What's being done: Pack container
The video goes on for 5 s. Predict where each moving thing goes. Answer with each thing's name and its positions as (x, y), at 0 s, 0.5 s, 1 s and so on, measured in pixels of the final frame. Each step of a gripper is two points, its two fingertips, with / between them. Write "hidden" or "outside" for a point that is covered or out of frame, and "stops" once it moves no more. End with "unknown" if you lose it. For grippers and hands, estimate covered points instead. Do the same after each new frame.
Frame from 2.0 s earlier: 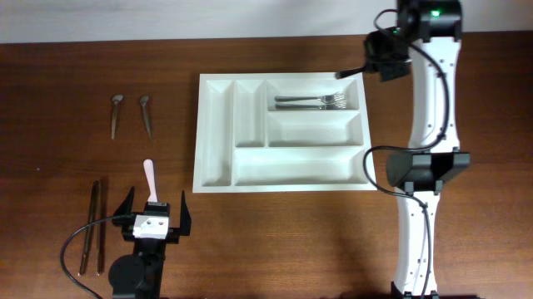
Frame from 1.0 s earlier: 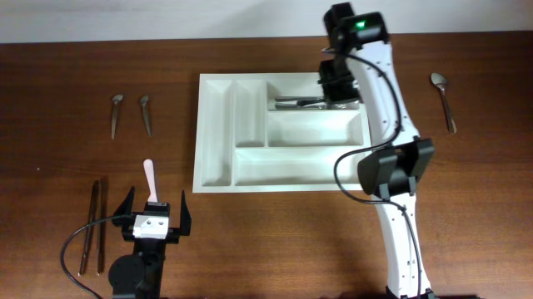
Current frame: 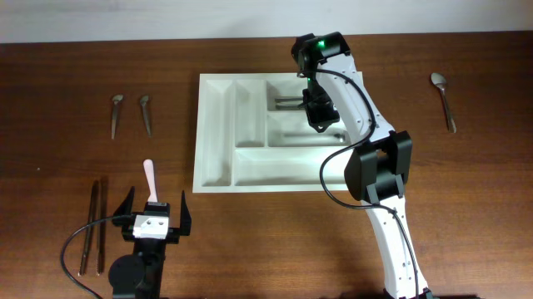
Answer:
robot's right gripper: (319, 126)/(321, 130) (331, 110)/(341, 128) (367, 71)/(408, 74) (455, 84)/(497, 90) (453, 75)/(493, 72) (432, 102)/(468, 101) (435, 106)/(471, 104) (428, 106)/(463, 104) (431, 104)/(455, 104) (440, 106)/(448, 106) (444, 105)/(445, 105)

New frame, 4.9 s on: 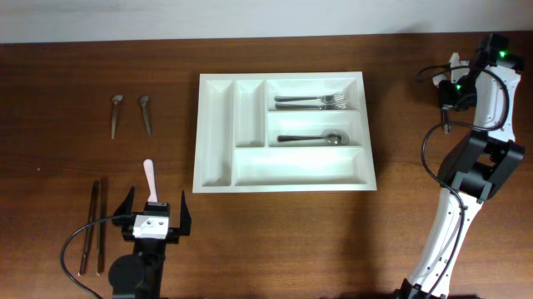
large metal spoon: (443, 101) (448, 96) (418, 96) (380, 119) (369, 126) stops
robot's right gripper: (444, 106)/(445, 106) (450, 100)/(450, 100) (444, 71)/(444, 71) (407, 62)/(411, 65) (397, 83)/(413, 92) (384, 119)/(400, 125) (368, 115)/(385, 119) stops

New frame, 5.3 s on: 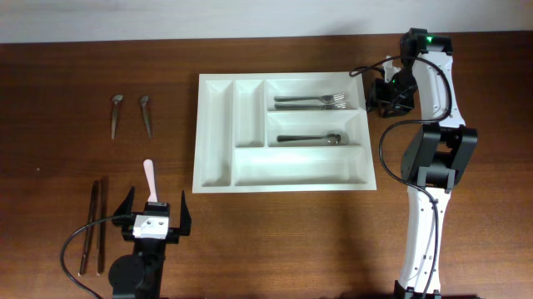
robot's right gripper: (364, 111)/(381, 115) (363, 111)/(380, 115) (361, 113)/(381, 116) (359, 115)/(379, 117) (368, 119)/(389, 119) (371, 119)/(392, 120) (369, 119)/(389, 120) (366, 120)/(387, 121) (362, 120)/(382, 120) (363, 123)/(382, 123) (366, 125)/(385, 125)

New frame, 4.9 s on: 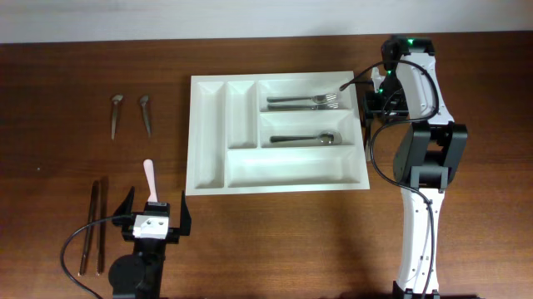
large metal spoon: (367, 128) (376, 131) (379, 131) (381, 111) (384, 84) (362, 74) (321, 86) (311, 110) (311, 127) (311, 139) (310, 140)
robot's right gripper: (366, 125)/(385, 125) (375, 126)/(382, 126) (378, 126)/(378, 126) (382, 112)/(382, 112) (386, 70)/(386, 70) (364, 63)/(364, 63) (326, 82)/(326, 82) (317, 110)/(317, 110) (314, 127)/(314, 128) (312, 128)/(313, 133) (327, 107)/(337, 126)

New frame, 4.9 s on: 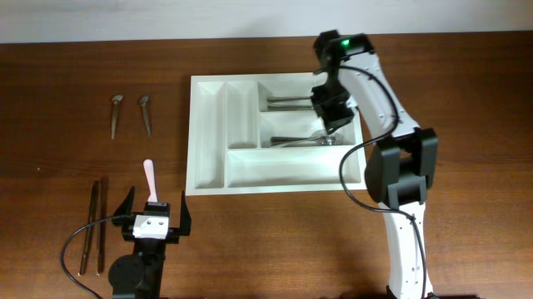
robot's left gripper: (135, 188)/(181, 192) (135, 188)/(181, 192) (135, 188)/(181, 192) (135, 188)/(181, 192) (135, 188)/(181, 192) (135, 188)/(181, 192) (134, 189)/(181, 191) (85, 187)/(141, 181) (73, 99)/(129, 105) (92, 119)/(138, 118) (107, 142)/(149, 138)
robot's right gripper: (322, 115)/(330, 131) (377, 52)/(414, 69) (430, 69)/(474, 72) (424, 97)/(467, 97) (448, 106)/(490, 110) (454, 95)/(496, 99) stops

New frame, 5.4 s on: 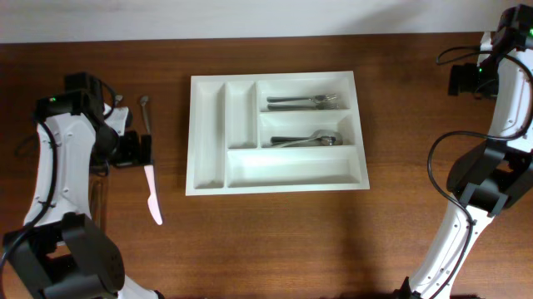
robot's left gripper: (110, 170)/(152, 164) (102, 180)/(144, 170) (85, 181)/(129, 178) (78, 196)/(122, 192) (89, 207)/(130, 201) (81, 210)/(122, 203) (80, 215)/(121, 210) (80, 217)/(120, 210) (79, 209)/(119, 206) (88, 220)/(126, 217) (84, 221)/(123, 218)

